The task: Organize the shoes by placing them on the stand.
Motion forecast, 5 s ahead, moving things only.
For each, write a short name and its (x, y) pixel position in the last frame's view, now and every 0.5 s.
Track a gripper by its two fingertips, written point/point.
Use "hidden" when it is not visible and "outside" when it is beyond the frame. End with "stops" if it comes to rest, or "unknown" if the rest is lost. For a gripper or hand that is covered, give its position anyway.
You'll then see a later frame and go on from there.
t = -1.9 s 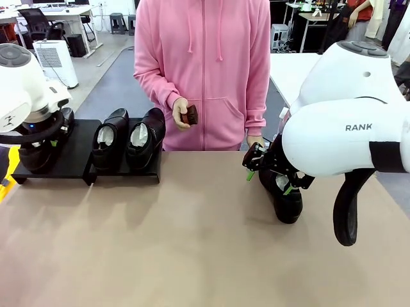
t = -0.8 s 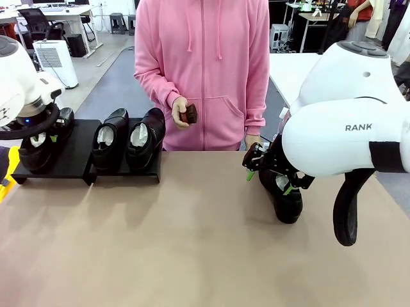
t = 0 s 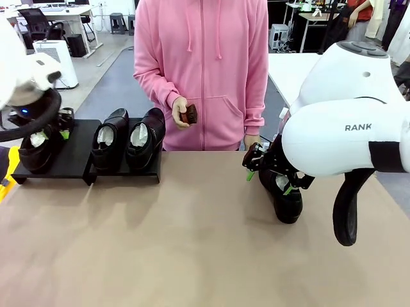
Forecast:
black leather shoe: (281, 192) (281, 192) (281, 192) (281, 192) (281, 192) (281, 192) (281, 192) (281, 191) (272, 184) (239, 194) (208, 223)
robot's left gripper: (67, 136)/(51, 135) (50, 159)/(31, 160) (44, 188)/(27, 189) stops
robot's right gripper: (283, 192)/(250, 178) (283, 192)/(249, 178) (288, 189)/(254, 176) (293, 173)/(261, 170) (279, 179)/(250, 179) (278, 189)/(250, 189) (276, 191)/(257, 191) (272, 193)/(268, 193) (271, 185)/(270, 185) (222, 192)/(220, 192) (185, 230)/(184, 229)

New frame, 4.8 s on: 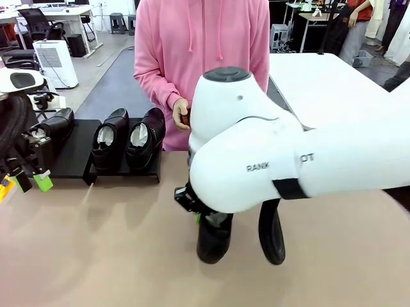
black leather shoe: (216, 219) (197, 228) (181, 235) stops
robot's left gripper: (47, 189)/(29, 190) (47, 189)/(29, 190) (47, 189)/(29, 190) (47, 189)/(29, 190) (47, 189)/(29, 190) (52, 193)/(34, 192) (100, 241)/(80, 242) (141, 245)/(121, 247) (171, 228)/(154, 229) (175, 227)/(158, 228) (177, 237)/(160, 238)
robot's right gripper: (200, 220)/(198, 220) (174, 234)/(171, 234) (184, 228)/(161, 224) (190, 223)/(155, 215) (190, 225)/(155, 217) (200, 219)/(165, 211) (277, 199)/(245, 180) (259, 201)/(225, 186) stops

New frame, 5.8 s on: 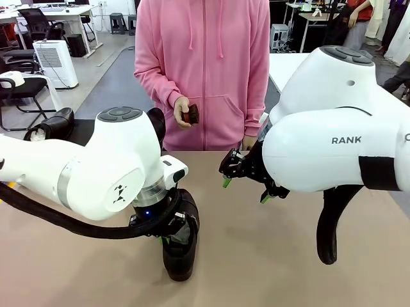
black leather shoe: (181, 235) (157, 208) (101, 153) (68, 130) (71, 138) (76, 132) (77, 122) (72, 120) (71, 133) (71, 140) (71, 142)
robot's left gripper: (167, 242)/(166, 242) (149, 218)/(147, 218) (82, 153)/(81, 153) (43, 134)/(41, 134) (54, 147)/(53, 147) (59, 140)/(58, 140) (63, 128)/(62, 129) (54, 126)/(53, 127) (57, 139)/(56, 139) (56, 147)/(55, 147) (59, 144)/(53, 145)

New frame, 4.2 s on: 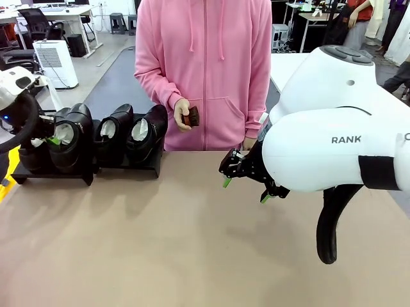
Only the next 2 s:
robot's left gripper: (56, 143)/(55, 144) (57, 147)/(56, 148) (61, 141)/(50, 143) (56, 127)/(38, 130) (49, 123)/(30, 127)

